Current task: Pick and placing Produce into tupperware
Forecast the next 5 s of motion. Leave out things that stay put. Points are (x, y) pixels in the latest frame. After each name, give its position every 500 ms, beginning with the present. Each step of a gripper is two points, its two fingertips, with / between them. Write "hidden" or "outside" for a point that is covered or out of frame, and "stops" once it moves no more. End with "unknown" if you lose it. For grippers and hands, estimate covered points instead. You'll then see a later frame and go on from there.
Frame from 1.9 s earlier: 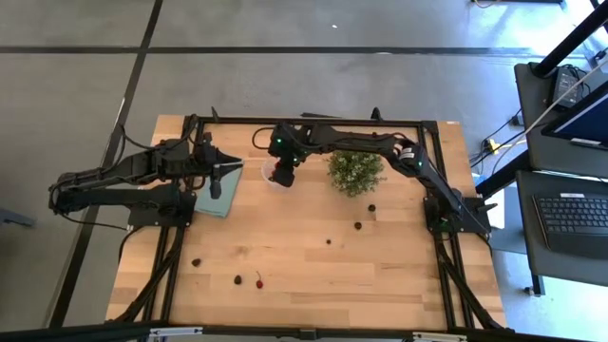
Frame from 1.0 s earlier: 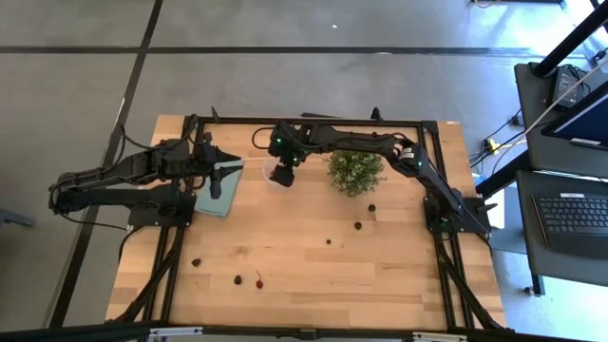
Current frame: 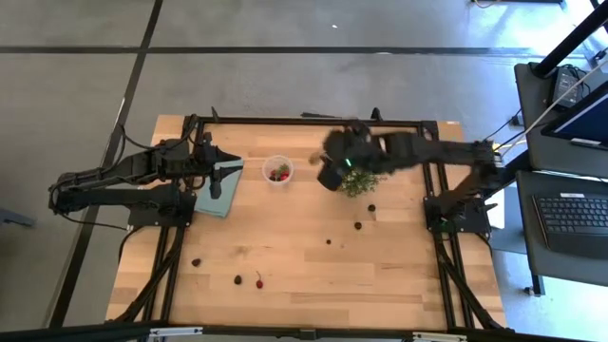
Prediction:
robot's right gripper: (322, 158)/(332, 142) (339, 216)/(347, 202) (350, 230)/(357, 216) (355, 228)/(363, 216) (351, 227)/(360, 216) (353, 228)/(360, 219) (354, 227)/(358, 222) (328, 224)/(331, 218) (301, 142)/(305, 136) (275, 142)/(278, 136) (274, 170)/(277, 165)

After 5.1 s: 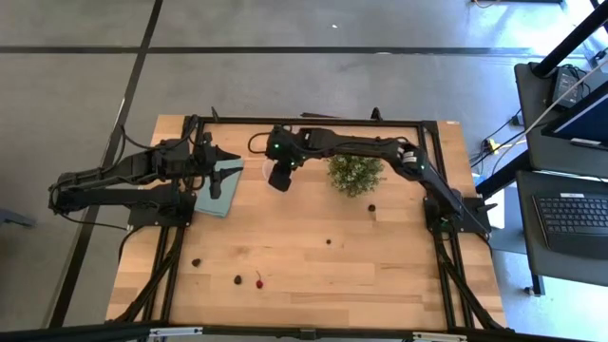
dark blackberry: (371, 208) (371, 208) (371, 208) (371, 208) (371, 208) (371, 208) (371, 208) (371, 208) (371, 208) (369, 208) (359, 209)
robot's right gripper: (274, 172)/(276, 167) (275, 176)/(278, 170) (274, 177)/(279, 167) (274, 147)/(280, 134) (328, 164)/(338, 152) (360, 196)/(369, 185) (368, 208)/(376, 199) (368, 211)/(375, 202) (367, 211)/(375, 202) (366, 212)/(374, 205) (368, 211)/(372, 206)

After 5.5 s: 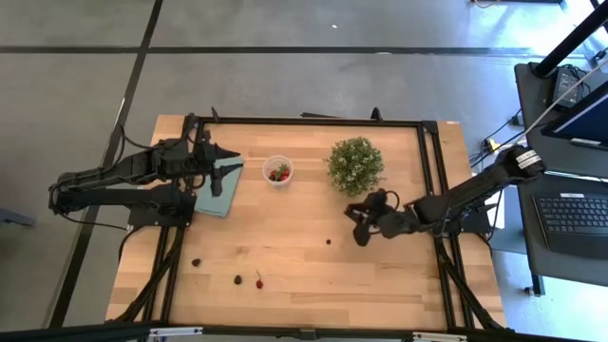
dark blackberry: (349, 209) (317, 163) (298, 136) hidden hidden hidden hidden hidden (281, 174) stops
robot's right gripper: (344, 212)/(348, 207) (321, 150)/(325, 143) (278, 152)/(281, 145) (273, 175)/(276, 169) (277, 168)/(280, 163) (272, 169)/(278, 159) (276, 165)/(283, 150) (302, 192)/(312, 177) (321, 232)/(332, 219) (334, 240)/(343, 227) (330, 244)/(337, 231)

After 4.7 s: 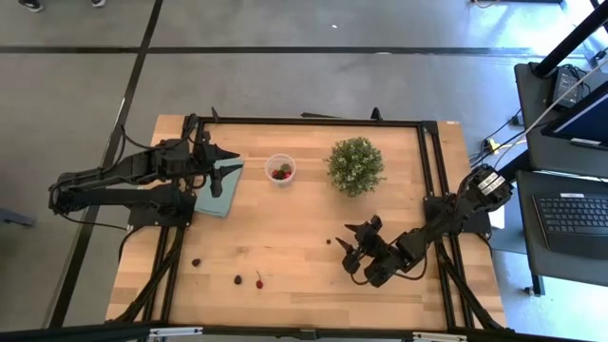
small blueberry: (329, 241) (329, 241) (329, 241) (329, 241) (329, 241) (329, 241) (326, 239) (322, 235) (318, 232) (300, 193) hidden
robot's right gripper: (336, 239)/(345, 227) (326, 245)/(333, 233) (324, 248)/(331, 236) (322, 246)/(327, 236) (325, 248)/(330, 239) (326, 251)/(331, 242) (327, 251)/(331, 242) (329, 246)/(331, 243) (315, 235)/(316, 232) (291, 169)/(293, 167) (277, 160)/(279, 158)

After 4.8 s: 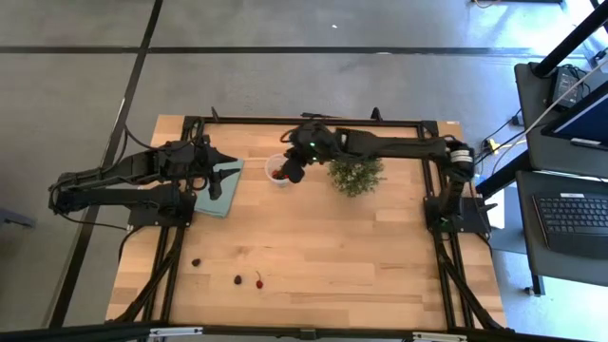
robot's left gripper: (238, 160)/(240, 169) (238, 160)/(240, 169) (236, 162)/(238, 171) (237, 162)/(238, 170) (239, 171)/(240, 180) (239, 177)/(238, 187) (247, 170)/(246, 186) (253, 187)/(248, 204) (261, 241)/(250, 257) (274, 265)/(262, 281) (269, 274)/(257, 288)
robot's right gripper: (285, 155)/(287, 152) (278, 167)/(280, 165) (277, 168)/(281, 164) (268, 161)/(274, 152) (281, 134)/(288, 122) (340, 131)/(351, 121) (364, 150)/(373, 141) (366, 154)/(374, 145) (364, 161)/(370, 151) (363, 162)/(370, 152) (362, 166)/(368, 156)

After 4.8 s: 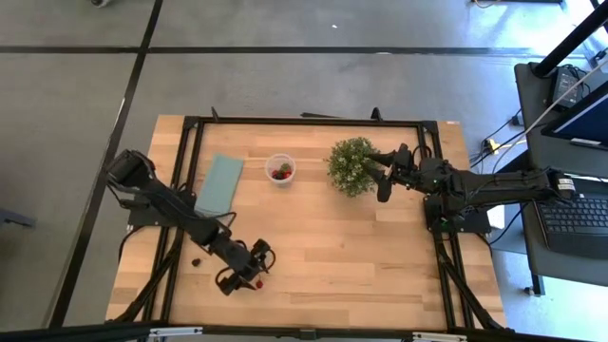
red cherry with stem: (259, 283) (259, 283) (259, 283) (259, 283) (260, 283) (270, 264) (285, 215) (288, 170) stops
robot's left gripper: (269, 274)/(257, 288) (271, 276)/(260, 290) (268, 278)/(259, 289) (267, 279)/(260, 288) (266, 281)/(262, 286) (275, 274)/(274, 277) (295, 201)/(294, 204) (289, 164)/(290, 166) (285, 162)/(287, 164) (285, 161)/(288, 166) (288, 160)/(292, 169)

